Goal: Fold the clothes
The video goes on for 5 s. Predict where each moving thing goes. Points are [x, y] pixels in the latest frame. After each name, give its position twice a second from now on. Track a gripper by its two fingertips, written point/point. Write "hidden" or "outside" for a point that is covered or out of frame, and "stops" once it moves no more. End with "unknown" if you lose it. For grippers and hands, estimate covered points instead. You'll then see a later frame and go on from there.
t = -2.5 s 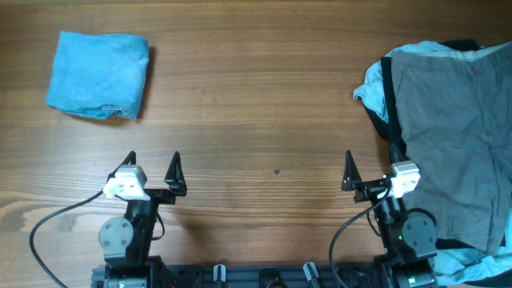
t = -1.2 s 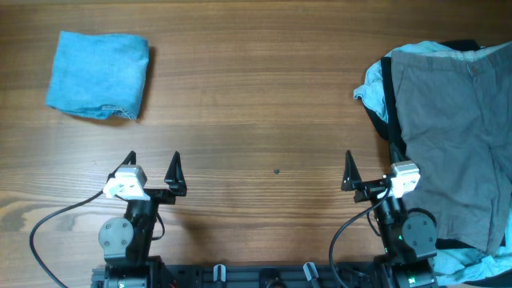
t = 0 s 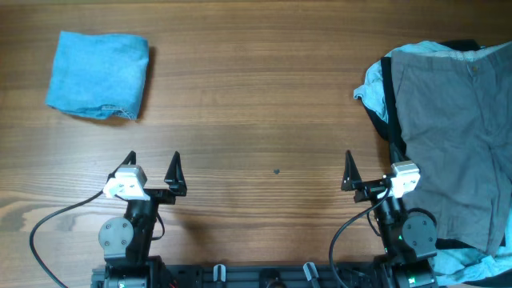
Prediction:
grey shorts: [458, 146] [458, 146] [458, 146] [458, 146] [458, 146] [458, 146] [458, 146] [452, 137] [380, 144] [342, 149] [312, 148]
robot's left gripper: [136, 152]/[176, 153] [136, 152]/[176, 153] [136, 152]/[176, 153] [157, 150]/[195, 161] [141, 122]/[179, 116] [146, 119]/[182, 107] [146, 119]/[182, 107] [146, 118]/[182, 106] [90, 103]/[136, 90] [239, 88]/[263, 100] [263, 110]/[265, 112]
robot's right gripper: [349, 151]/[393, 146] [349, 151]/[393, 146] [349, 151]/[393, 146] [343, 154]/[385, 146] [334, 129]/[373, 128] [389, 86]/[416, 102] [399, 91]/[419, 102] [429, 65]/[431, 66] [202, 158]/[230, 134] [348, 97]/[384, 110] [344, 101]/[382, 113]

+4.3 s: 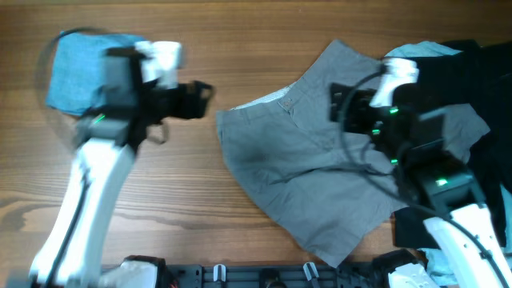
grey shorts: [342, 149] [342, 149] [266, 146] [246, 143] [226, 136] [219, 132] [233, 133] [242, 134] [242, 134] [251, 127] [263, 119]
folded blue denim garment: [98, 75] [98, 75] [98, 75] [98, 75] [92, 75] [87, 74] stops
robot's left gripper: [180, 85]/[211, 90] [255, 98]/[278, 113] [196, 111]/[196, 111] [204, 67]/[204, 67] [153, 79]/[155, 79] [147, 57]/[167, 52] [150, 81]/[172, 75] [152, 106]/[180, 99] [140, 113]/[171, 106] [138, 110]/[170, 103] [136, 111]/[172, 103]
robot's right gripper: [332, 86]/[367, 92] [344, 101]/[382, 114] [344, 99]/[382, 112] [341, 98]/[373, 109] [336, 104]/[362, 112] [311, 121]/[316, 121] [351, 87]/[373, 93] [341, 80]/[343, 80] [360, 62]/[381, 74] [331, 160]/[351, 169] [359, 98]/[379, 107]

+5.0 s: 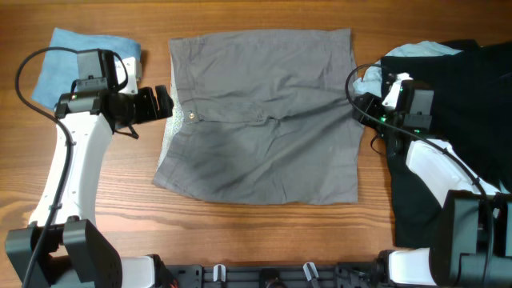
grey shorts: [263, 119] [263, 119] [263, 119] [263, 120] [262, 112] [258, 109] [256, 108] [256, 107] [256, 108] [257, 109] [252, 110]
robot's left gripper: [136, 111]/[172, 103] [149, 182]/[165, 170] [160, 177]/[160, 177] [157, 188]/[171, 176] [152, 176]/[152, 176] [118, 148]/[118, 147] [140, 88]/[149, 83] [144, 144]/[167, 132] [154, 162]/[154, 162] [169, 149]/[190, 140] [168, 166]/[174, 163]
robot's right gripper: [359, 98]/[379, 107] [349, 154]/[371, 168] [350, 182]/[362, 196] [338, 189]/[353, 208] [355, 184]/[356, 185] [382, 104]/[382, 104] [347, 47]/[363, 57] [345, 106]/[373, 120] [340, 100]/[353, 104] [316, 86]/[325, 89] [311, 66]/[312, 66]

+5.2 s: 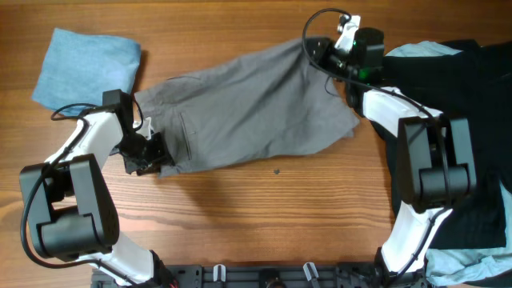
grey shorts: [249, 110] [246, 113] [250, 124] [254, 124] [237, 126] [243, 131] [253, 132] [254, 126] [253, 116] [253, 110] [253, 110]
robot's left gripper: [162, 169]/[174, 163] [148, 167]/[174, 156] [141, 165]/[162, 153] [155, 142]/[171, 131] [174, 138]/[174, 138] [212, 89]/[212, 89] [269, 121]/[290, 121] [209, 127]/[213, 126] [216, 165]/[216, 165] [182, 82]/[195, 77] [179, 128]/[214, 114]
robot's right gripper: [309, 38]/[310, 38] [337, 121]/[361, 129] [348, 151]/[372, 161] [331, 123]/[341, 125] [324, 131]/[330, 133] [336, 113]/[343, 114] [331, 115]/[348, 119] [295, 163]/[297, 163] [300, 139]/[305, 138] [300, 112]/[302, 112] [302, 117]/[303, 117]

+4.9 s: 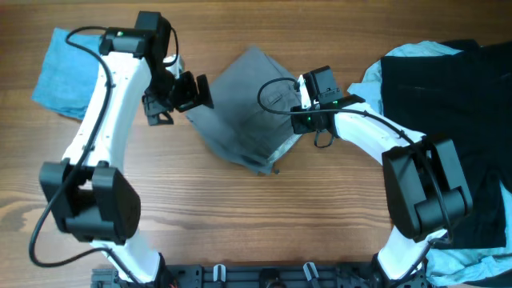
grey shorts: [253, 110] [254, 110] [257, 117] [169, 47] [98, 55] [86, 62] stops
robot's left gripper: [175, 121]/[212, 107] [216, 150]/[240, 127] [240, 125]/[240, 125] [157, 16]/[158, 16] [54, 114]/[71, 82] [99, 100]/[150, 102] [93, 105]/[147, 107] [93, 105]/[147, 107] [93, 105]/[147, 107] [93, 106]/[147, 109] [111, 142]/[161, 144]
robot's right gripper: [302, 117]/[303, 117] [302, 117]/[304, 117] [306, 126]/[306, 126] [311, 101]/[314, 100] [305, 104]/[312, 102] [326, 96]/[374, 87] [310, 122]/[355, 104] [341, 156]/[389, 136] [329, 163]/[371, 145] stops

